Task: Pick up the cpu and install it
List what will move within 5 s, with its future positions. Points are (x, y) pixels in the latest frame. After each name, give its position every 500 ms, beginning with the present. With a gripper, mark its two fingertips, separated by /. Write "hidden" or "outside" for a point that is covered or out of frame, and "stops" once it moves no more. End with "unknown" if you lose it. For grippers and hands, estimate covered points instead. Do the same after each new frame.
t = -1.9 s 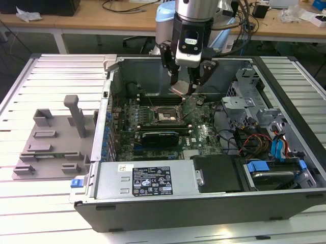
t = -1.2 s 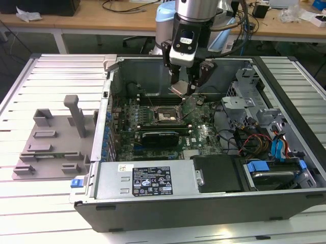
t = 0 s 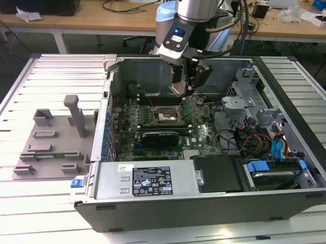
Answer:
square silver CPU: (180, 88) (180, 88) (180, 88) (180, 88) (180, 88) (180, 88) (179, 88) (178, 89) (176, 89) (175, 94) (174, 97)
gripper: (186, 96)/(176, 86) (186, 96)/(177, 86) (185, 97)/(177, 86) (184, 97)/(178, 86) (184, 97)/(179, 86) (183, 97)/(179, 86) (183, 97)/(179, 86) (180, 98)/(176, 86) (179, 98)/(176, 87) (178, 102)/(175, 91) (177, 106)/(174, 94)

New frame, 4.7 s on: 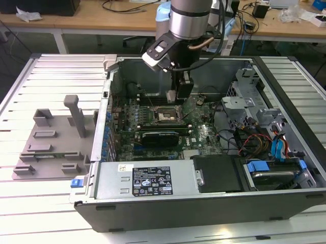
square silver CPU: (175, 96) (174, 98) (173, 100) (172, 102) (170, 104) (169, 106) (168, 107) (167, 109) (167, 111) stops
gripper: (178, 103)/(175, 92) (177, 107)/(174, 95) (177, 109)/(174, 98) (174, 111)/(171, 100) (173, 113)/(170, 102) (171, 114)/(168, 104) (170, 115)/(167, 104) (168, 118)/(166, 108) (168, 121)/(166, 110) stops

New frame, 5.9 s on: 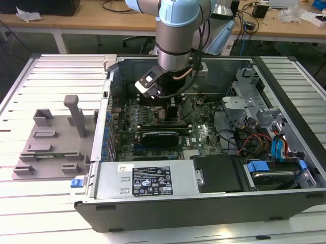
gripper: (168, 122)/(166, 110) (168, 122)/(166, 110) (168, 121)/(166, 110) (168, 121)/(166, 111) (168, 121)/(166, 110) (168, 121)/(166, 109) (168, 113)/(167, 103) (168, 111)/(167, 106) (167, 110)/(167, 110) (167, 113)/(167, 113) (166, 115)/(166, 115)

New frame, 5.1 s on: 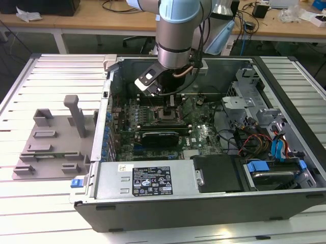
gripper: (166, 115)/(166, 115) (166, 116)/(166, 116) (168, 116)/(168, 116) (168, 112)/(168, 112) (169, 105)/(169, 104) (170, 97)/(170, 97) (170, 93)/(170, 93) (170, 93)/(170, 93) (172, 93)/(172, 93) (185, 93)/(185, 93) (197, 94)/(197, 94)

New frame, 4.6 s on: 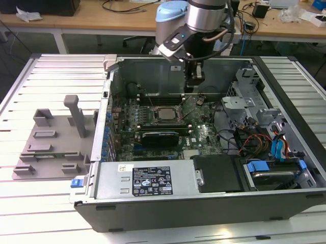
metal socket retention frame: (187, 107) (187, 107) (187, 107) (187, 107) (187, 107) (187, 107) (187, 107) (185, 107) (182, 106) (180, 105) (179, 105)
gripper: (187, 93)/(187, 93) (199, 94)/(199, 94) (202, 96)/(202, 96) (202, 99)/(201, 99) (200, 103)/(200, 103) (197, 104)/(197, 104) (196, 104)/(196, 104) (193, 104)/(193, 104) (190, 104)/(190, 104) (188, 104)/(187, 104) (185, 104)/(185, 104)

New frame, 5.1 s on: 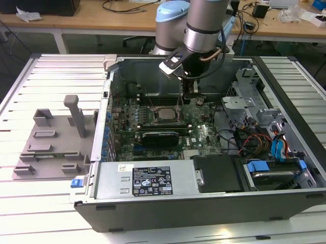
metal socket retention frame: (178, 105) (172, 109) (167, 112) stops
gripper: (185, 104)/(185, 104) (178, 105)/(178, 105) (174, 108)/(174, 108) (166, 111)/(166, 110) (161, 113)/(161, 112) (159, 113)/(159, 113) (159, 114)/(159, 114) (159, 114)/(159, 114) (162, 112)/(162, 112) (162, 106)/(162, 106) (166, 105)/(166, 105)

